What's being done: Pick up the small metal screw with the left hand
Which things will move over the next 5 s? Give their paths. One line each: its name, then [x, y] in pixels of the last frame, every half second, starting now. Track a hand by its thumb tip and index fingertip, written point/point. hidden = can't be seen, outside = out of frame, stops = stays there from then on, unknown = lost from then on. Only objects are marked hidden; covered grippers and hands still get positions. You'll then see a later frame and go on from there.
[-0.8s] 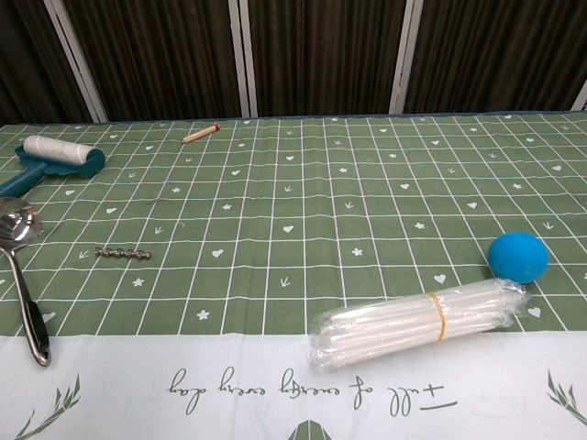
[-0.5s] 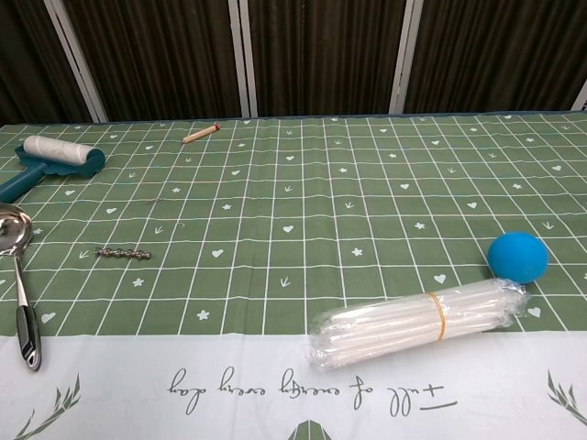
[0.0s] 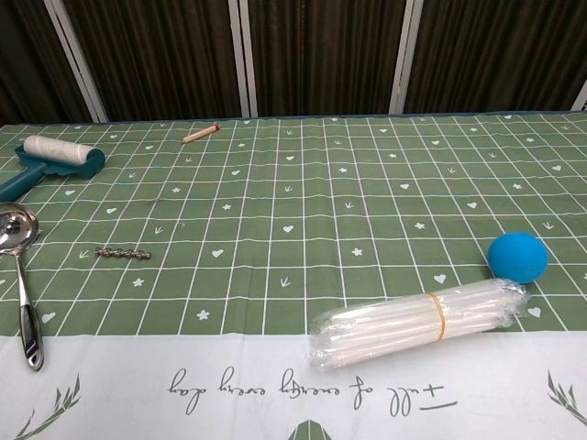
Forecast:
small metal screw: [123, 253] [123, 253] [123, 253] [123, 253] [123, 253] [123, 253] [122, 254] [128, 250] [144, 230] [155, 190] [148, 177]
robot hand: outside [57, 262]/[93, 158] [145, 254]/[155, 233] [144, 257]/[153, 239] [147, 258]/[153, 246] [149, 259]/[153, 252] [148, 260]/[151, 254] [153, 249]/[154, 242] [159, 215]/[159, 209] [154, 166]/[153, 160] [147, 150]/[144, 146]

